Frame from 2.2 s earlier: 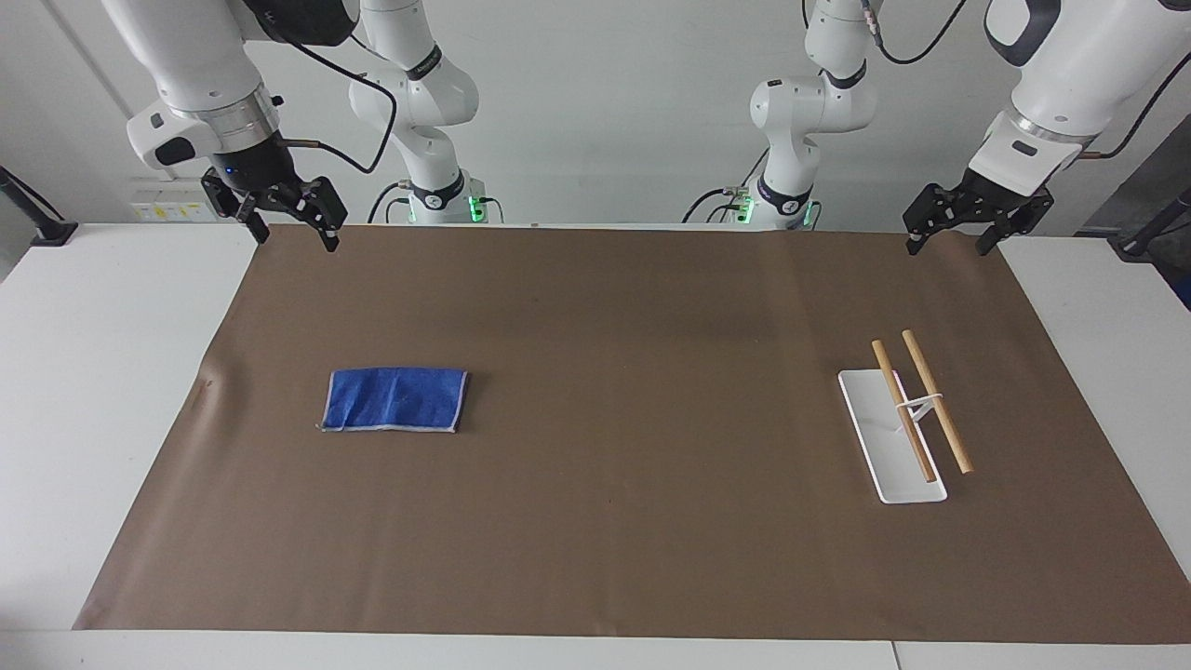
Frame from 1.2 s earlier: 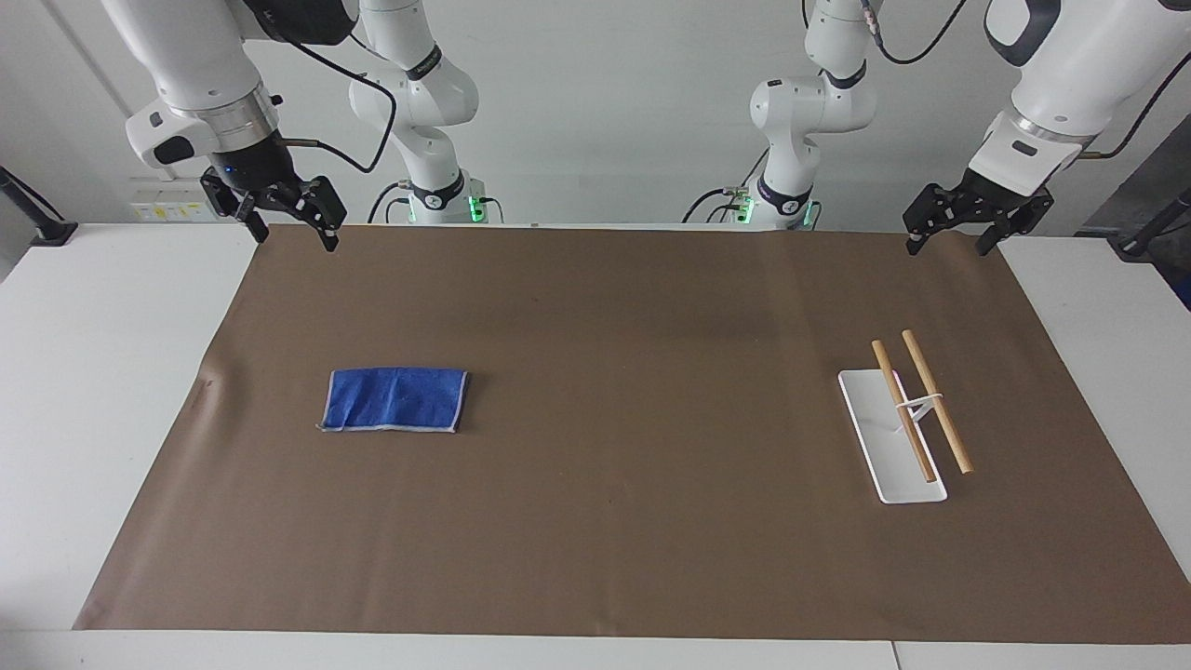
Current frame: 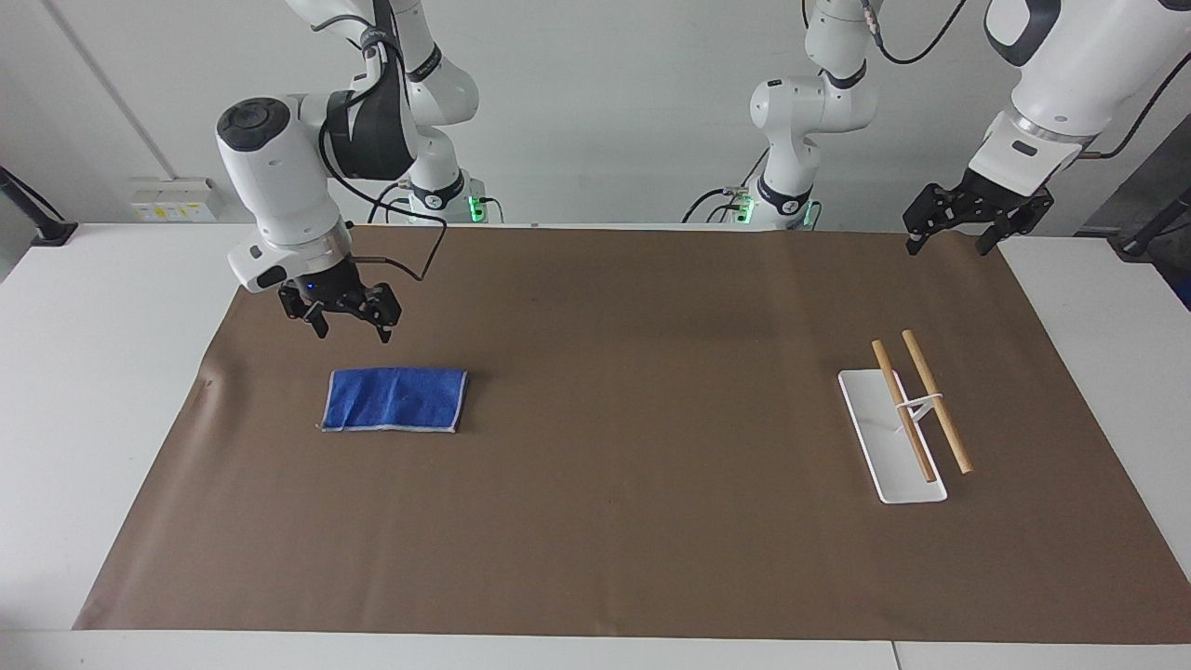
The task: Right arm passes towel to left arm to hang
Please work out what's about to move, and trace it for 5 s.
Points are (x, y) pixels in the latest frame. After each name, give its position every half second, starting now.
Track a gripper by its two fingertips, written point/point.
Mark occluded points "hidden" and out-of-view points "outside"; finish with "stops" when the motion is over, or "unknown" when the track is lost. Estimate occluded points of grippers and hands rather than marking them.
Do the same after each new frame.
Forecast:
blue towel: (394, 400) (394, 400) (394, 400) (398, 404) (413, 409) (467, 402) (546, 365) (626, 331) (670, 307) stops
robot's left gripper: (916, 250)/(980, 250) (916, 250)/(980, 250) (916, 250)/(980, 250) (916, 250)/(980, 250) (916, 250)/(980, 250) (916, 250)/(980, 250) (908, 247)/(972, 248) (850, 278)/(907, 277) (769, 308)/(800, 299) (715, 317)/(724, 305) (686, 312)/(682, 300)
robot's right gripper: (327, 334)/(385, 338) (354, 384)/(407, 387) (367, 408)/(417, 408) (380, 410)/(413, 411) (410, 412)/(412, 412) (452, 395)/(454, 394) (534, 366)/(535, 365) (608, 332)/(609, 331) (653, 310)/(654, 310) stops

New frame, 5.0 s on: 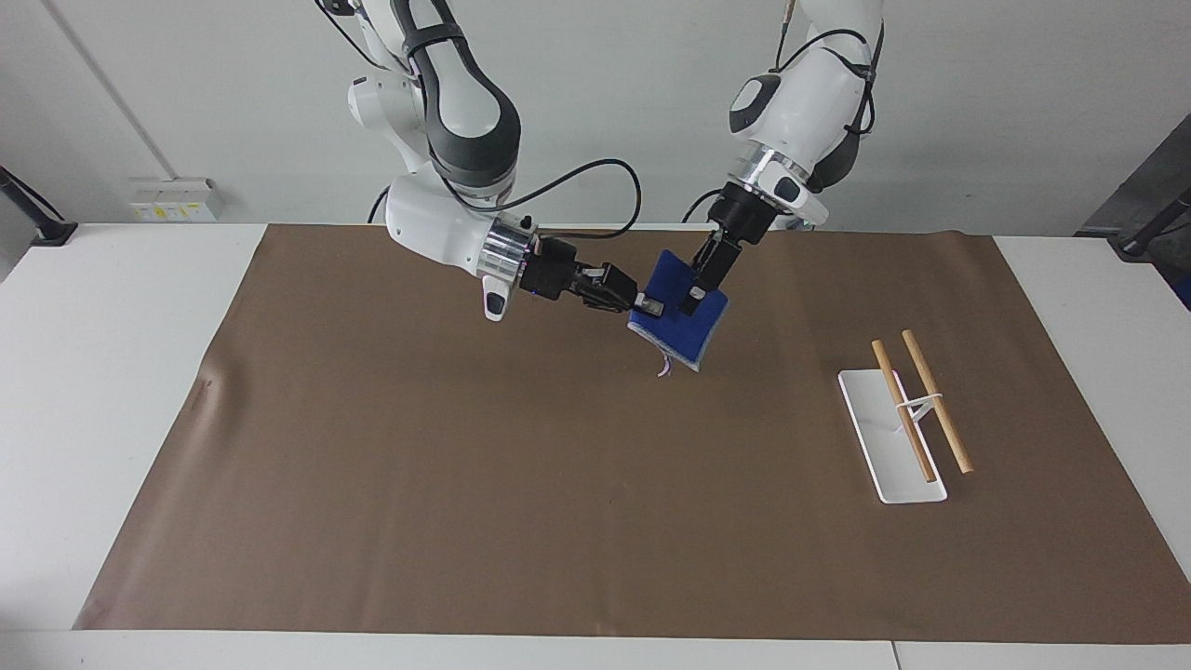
blue towel: (679, 309) (684, 307) (689, 312) (710, 334) (814, 370) (890, 407) (944, 416) (950, 419) (935, 422) (925, 428) (923, 430)
robot's left gripper: (686, 312)/(682, 300) (696, 321)/(692, 316) (700, 323)/(700, 323) (716, 331)/(716, 330) (830, 371)/(829, 370) (924, 411)/(922, 411) (1005, 424)/(1002, 423) (1034, 421)/(1027, 419) (1039, 422)/(996, 409) (1068, 414)/(1013, 395) (1051, 421)/(1031, 404)
robot's right gripper: (660, 311)/(661, 311) (665, 309)/(666, 308) (664, 310)/(665, 309) (630, 347)/(651, 336) (535, 392)/(580, 376) (455, 404)/(513, 392) (359, 350)/(423, 349) (275, 256)/(340, 264) (263, 233)/(326, 243) stops

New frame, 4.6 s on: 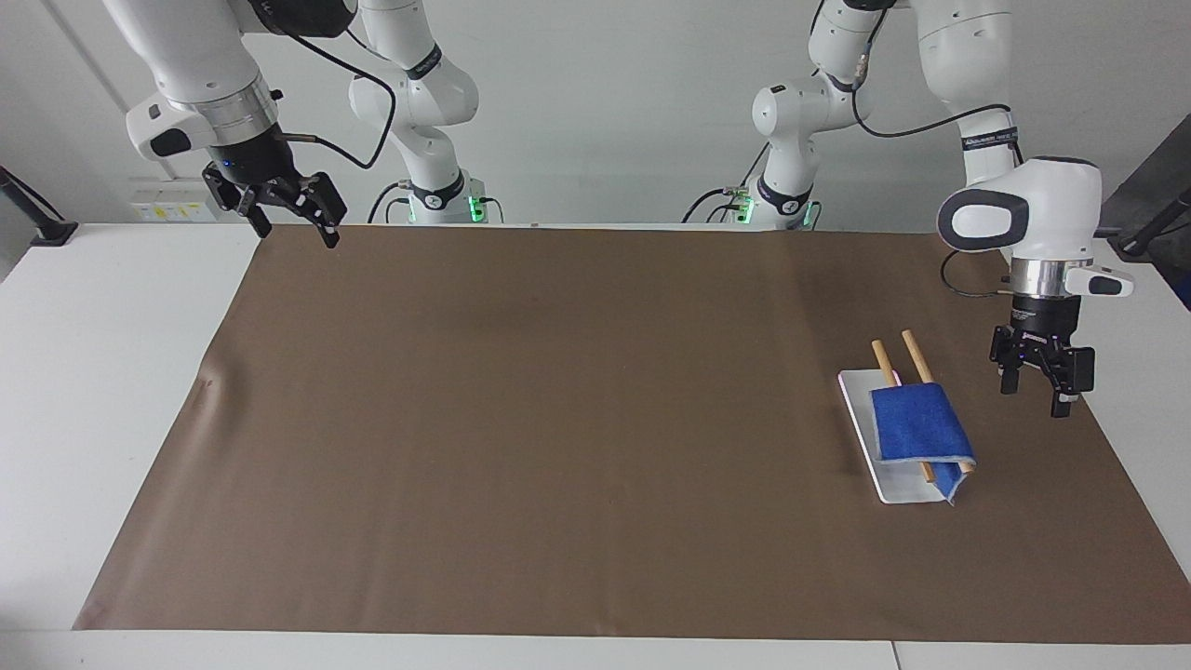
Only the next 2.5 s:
robot's left gripper: (1064, 416)/(1017, 395) (1043, 421)/(1031, 405) (986, 406)/(1009, 402) (964, 368)/(1016, 372) (929, 314)/(1003, 316) (905, 263)/(978, 268)

